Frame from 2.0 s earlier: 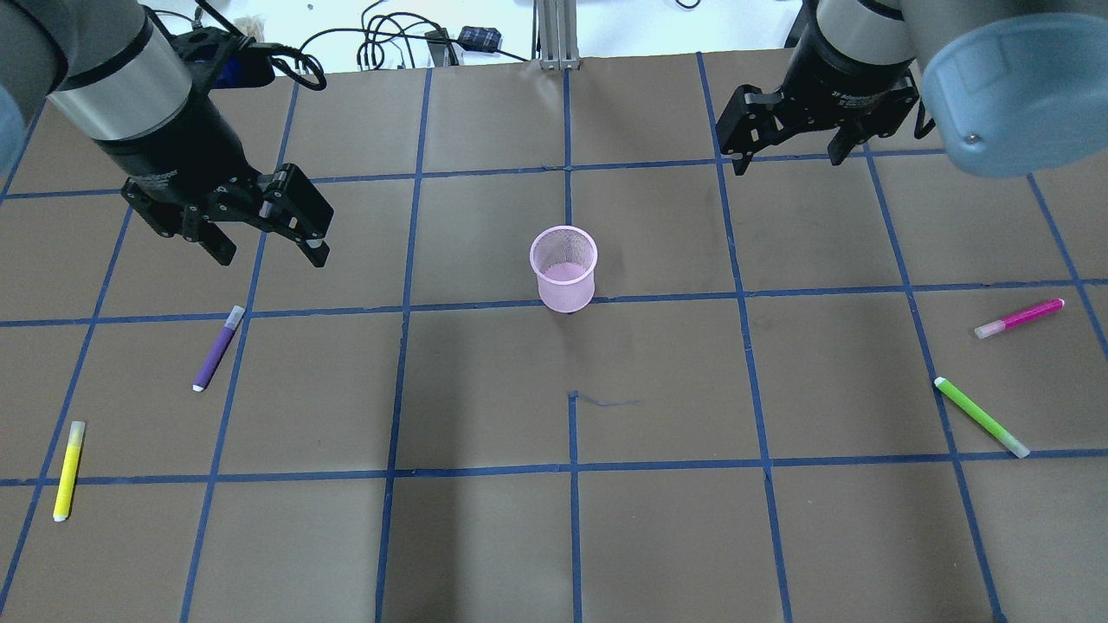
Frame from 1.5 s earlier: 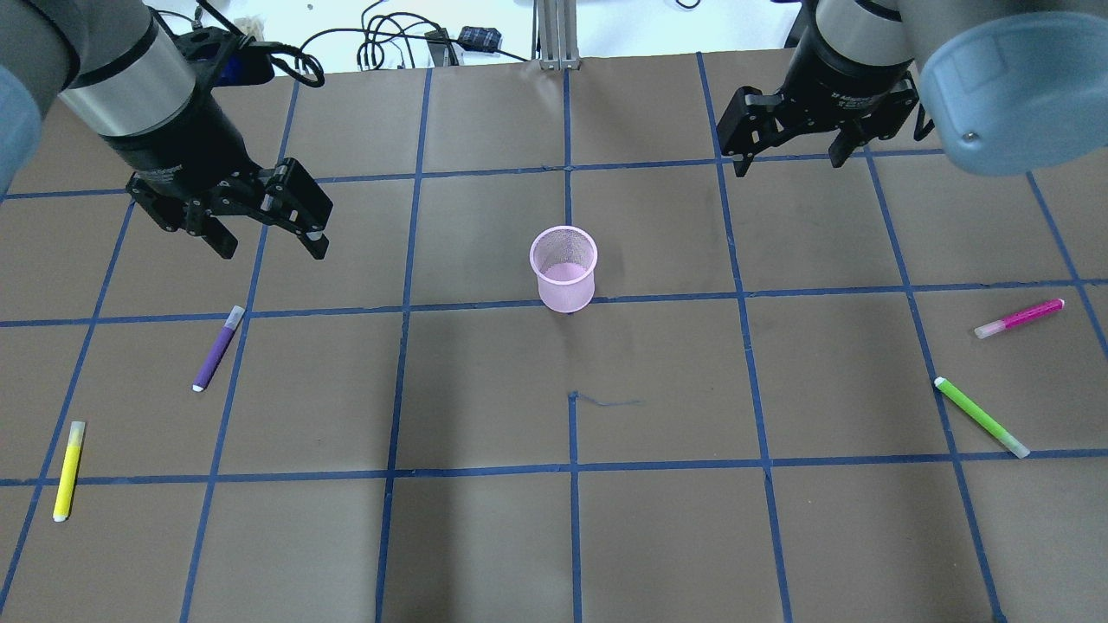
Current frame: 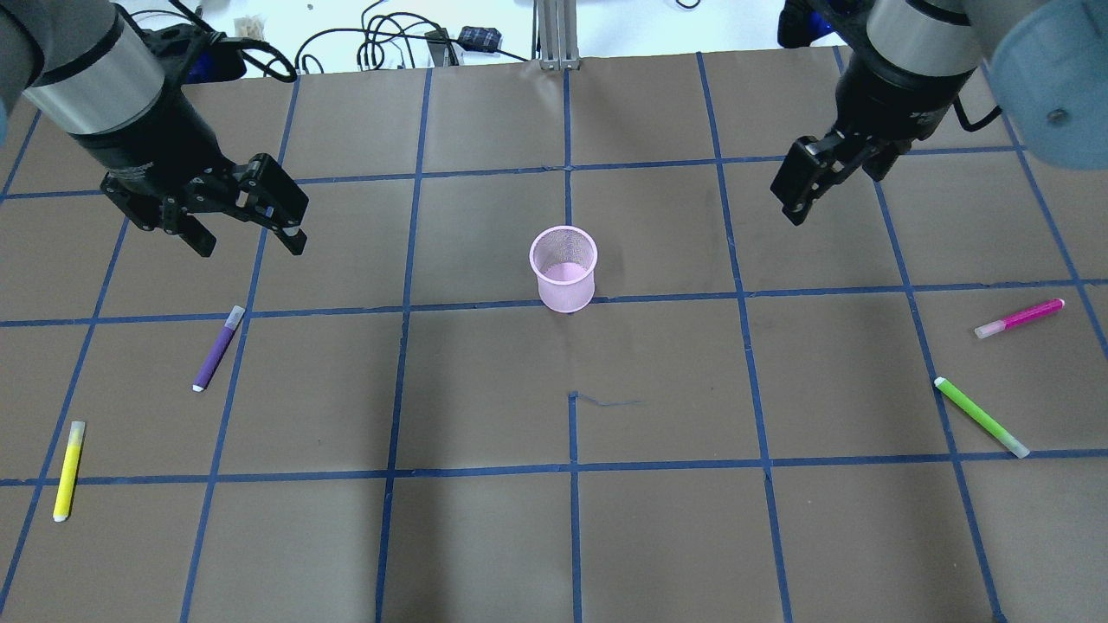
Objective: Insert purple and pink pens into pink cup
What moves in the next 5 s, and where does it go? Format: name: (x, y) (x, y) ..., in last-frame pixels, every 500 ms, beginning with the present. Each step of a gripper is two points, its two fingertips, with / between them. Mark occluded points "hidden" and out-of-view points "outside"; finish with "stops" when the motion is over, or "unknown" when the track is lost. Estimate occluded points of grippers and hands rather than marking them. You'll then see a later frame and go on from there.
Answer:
pink pen: (1020, 318) (1020, 318) (1020, 318) (1020, 318) (1020, 318) (1020, 318) (1020, 318) (1020, 318) (1022, 313) (1024, 308) (987, 277)
robot's left gripper: (214, 251)/(298, 248) (130, 260)/(205, 248) (68, 279)/(136, 280) (79, 289)/(139, 309) (99, 307)/(152, 331) (127, 329)/(175, 356) (151, 344)/(197, 371) (167, 353)/(209, 378) (178, 363)/(217, 387) (185, 369)/(218, 389) (199, 381)/(207, 386)
robot's right gripper: (797, 216)/(871, 176) (980, 228)/(1024, 166) outside outside/(1097, 228) (1083, 315)/(1050, 257) (1054, 329)/(1024, 275) (1046, 335)/(1021, 284) (1034, 329)/(1017, 294) (1031, 326)/(1017, 298) (1028, 315)/(1023, 304) (1047, 282)/(1043, 270)

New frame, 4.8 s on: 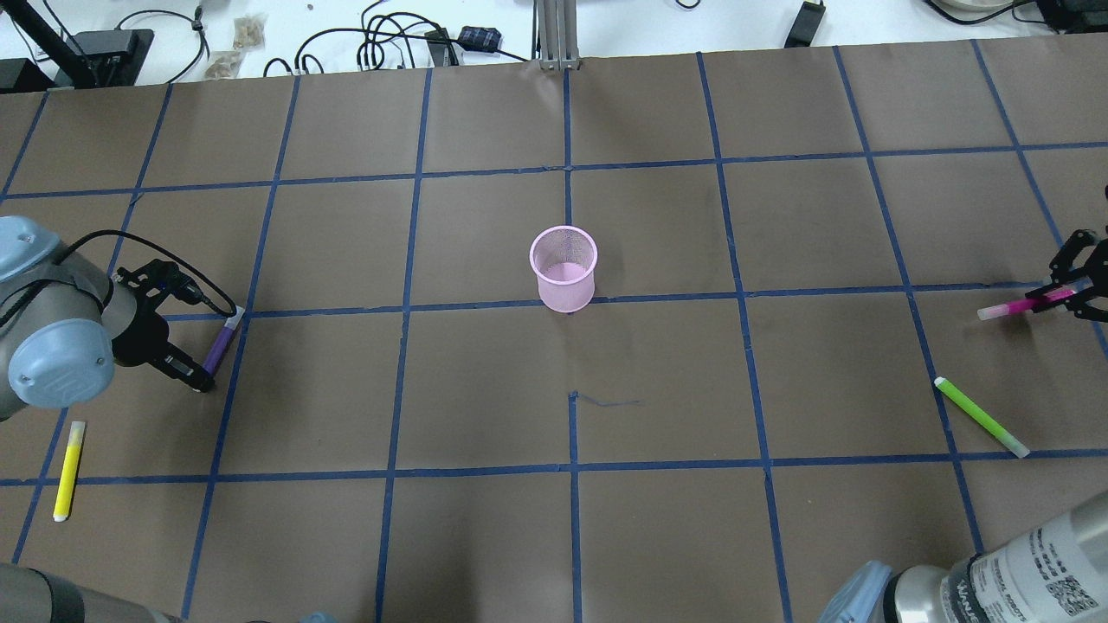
purple pen: (218, 348) (194, 320) (170, 293) (164, 258) (182, 225) (207, 204) (225, 198) (259, 192) (309, 186) (375, 196) (433, 218)
pink pen: (1025, 305) (946, 248) (868, 191) (742, 177) (654, 187) hidden hidden hidden hidden (571, 267) (571, 267)
robot's left gripper: (191, 375)/(213, 389) (189, 371)/(197, 375) (134, 324)/(143, 329) (123, 287)/(132, 294) (136, 246)/(144, 254) (159, 221)/(167, 232) (170, 216)/(177, 227) (205, 207)/(211, 218) (248, 194)/(252, 206) (318, 194)/(320, 207) (412, 232)/(412, 245)
robot's right gripper: (1035, 307)/(1030, 296) (1040, 237)/(1035, 224) (936, 177)/(931, 163) (744, 172)/(742, 158) (638, 202)/(637, 187) (601, 229)/(599, 215) (585, 247)/(583, 234) (591, 252)/(584, 198) (631, 204)/(635, 149) (733, 170)/(750, 115) (767, 163)/(810, 106)

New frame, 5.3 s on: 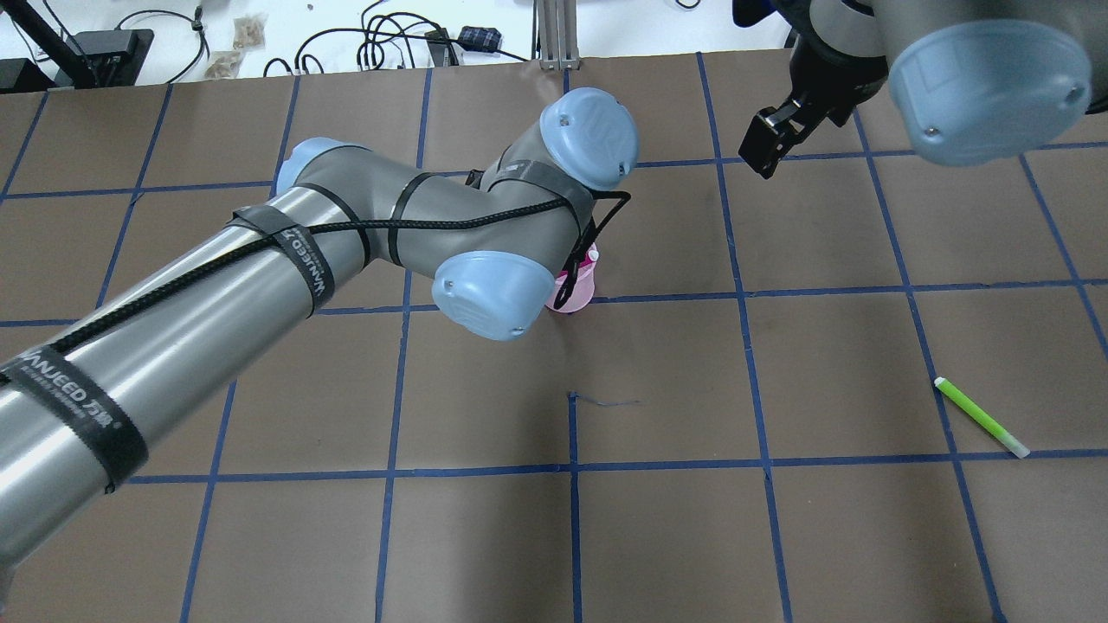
robot's left gripper: (448, 243)/(447, 256) (480, 227)/(478, 239) (492, 235)/(490, 247) (497, 242)/(495, 254) (510, 232)/(500, 274) (511, 204)/(499, 263) (444, 171)/(440, 237) (322, 123)/(352, 189) (276, 159)/(347, 192) (255, 210)/(336, 203) (223, 222)/(305, 209)
robot's right gripper: (764, 171)/(833, 126) (755, 183)/(845, 172) (747, 181)/(839, 180) stops

